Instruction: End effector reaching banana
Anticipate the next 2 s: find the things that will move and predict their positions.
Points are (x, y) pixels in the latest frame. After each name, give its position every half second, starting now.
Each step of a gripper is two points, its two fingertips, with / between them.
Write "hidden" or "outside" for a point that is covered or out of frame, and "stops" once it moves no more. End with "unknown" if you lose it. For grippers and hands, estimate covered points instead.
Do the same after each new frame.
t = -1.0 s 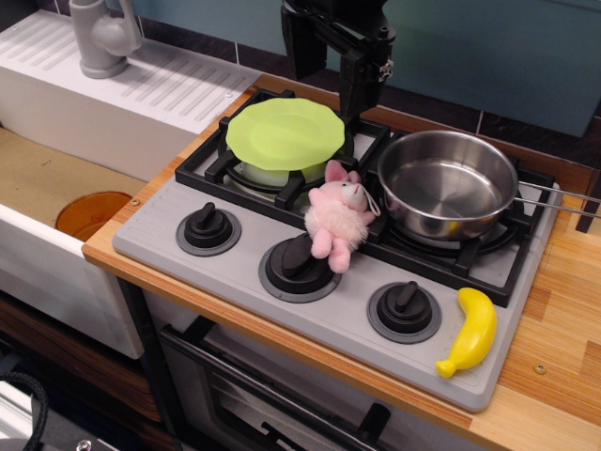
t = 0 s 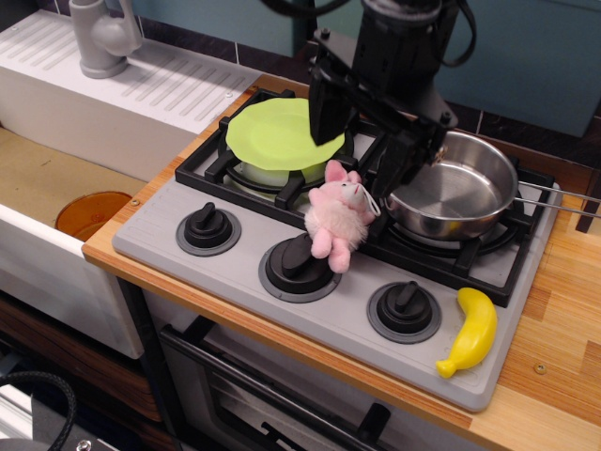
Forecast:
black robot gripper: (321, 143)/(380, 195) (342, 198)/(416, 249) (386, 260)/(467, 313) (404, 288)/(484, 339) (415, 304)/(494, 355)

